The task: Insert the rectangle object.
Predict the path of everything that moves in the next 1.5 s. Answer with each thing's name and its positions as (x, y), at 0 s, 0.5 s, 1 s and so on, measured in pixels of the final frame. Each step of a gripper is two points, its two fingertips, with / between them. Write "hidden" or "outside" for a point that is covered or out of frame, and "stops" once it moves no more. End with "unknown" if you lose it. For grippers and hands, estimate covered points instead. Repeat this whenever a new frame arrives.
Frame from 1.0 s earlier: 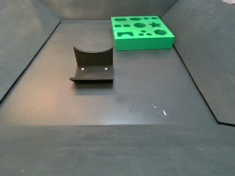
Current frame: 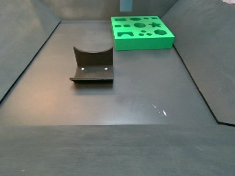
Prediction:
blue rectangular block: (126, 1) (125, 7) (122, 10) (119, 14)
robot gripper: outside (118, 4)/(132, 4) (115, 9)/(129, 9) (113, 14)/(126, 13)

